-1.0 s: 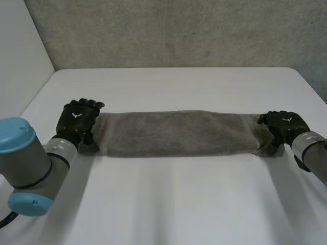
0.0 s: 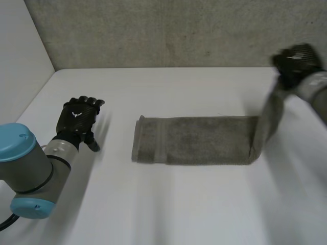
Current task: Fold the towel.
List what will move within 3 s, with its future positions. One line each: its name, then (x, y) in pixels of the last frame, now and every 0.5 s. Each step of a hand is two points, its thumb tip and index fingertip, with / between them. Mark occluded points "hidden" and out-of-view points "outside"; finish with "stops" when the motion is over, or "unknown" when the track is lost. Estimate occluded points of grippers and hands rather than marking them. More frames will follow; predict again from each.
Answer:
grey towel: (209, 137) (198, 138) (186, 138) (203, 135) (186, 145) stops
left robot hand: (98, 150)/(103, 102) (125, 147)/(136, 97) (153, 144)/(168, 92) (143, 149)/(156, 96) (136, 130)/(147, 76) (149, 150)/(160, 102) (159, 166)/(171, 122)
right robot hand: (281, 83)/(274, 62) (260, 123)/(249, 97) (240, 162)/(224, 132) (254, 128)/(248, 111) (173, 136)/(160, 125) (190, 151)/(177, 125) (204, 164)/(191, 126)

